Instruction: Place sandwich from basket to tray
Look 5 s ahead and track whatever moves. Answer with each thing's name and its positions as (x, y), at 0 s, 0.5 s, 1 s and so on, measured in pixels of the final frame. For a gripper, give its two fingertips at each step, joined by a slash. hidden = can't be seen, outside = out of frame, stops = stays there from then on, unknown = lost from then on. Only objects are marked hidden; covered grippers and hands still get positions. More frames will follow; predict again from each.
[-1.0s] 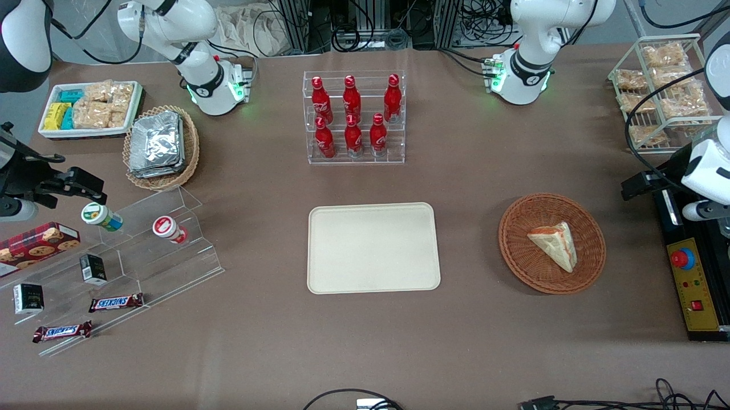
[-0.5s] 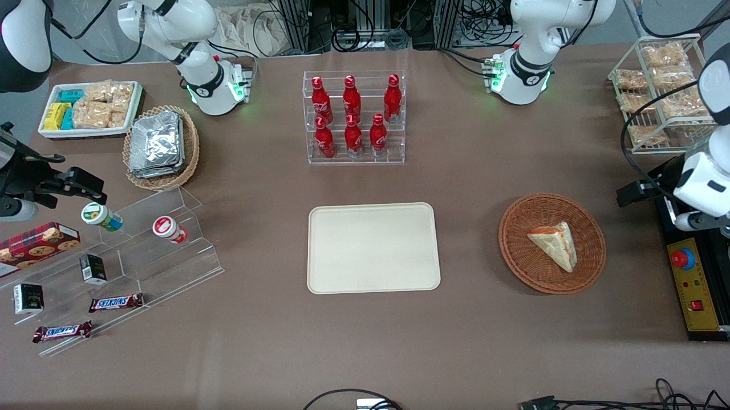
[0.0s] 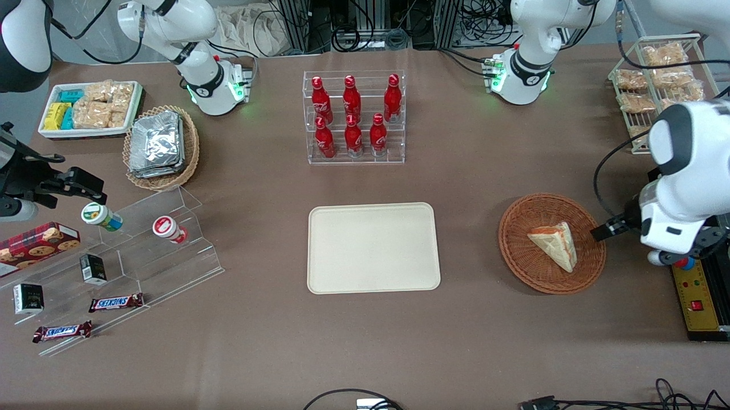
triangular sandwich: (554, 245) (554, 245) (554, 245) (554, 245) (558, 251) (541, 254) (473, 258) hidden hidden hidden hidden
gripper: (596, 234)/(629, 217) (563, 250)/(587, 228) (552, 249)/(573, 227) (548, 245)/(568, 224) (557, 249)/(567, 242) (572, 249)/(578, 247) (471, 239)/(477, 238) (410, 248)/(415, 248) (409, 247)/(414, 247) (406, 247)/(429, 246) (443, 221)/(478, 217)

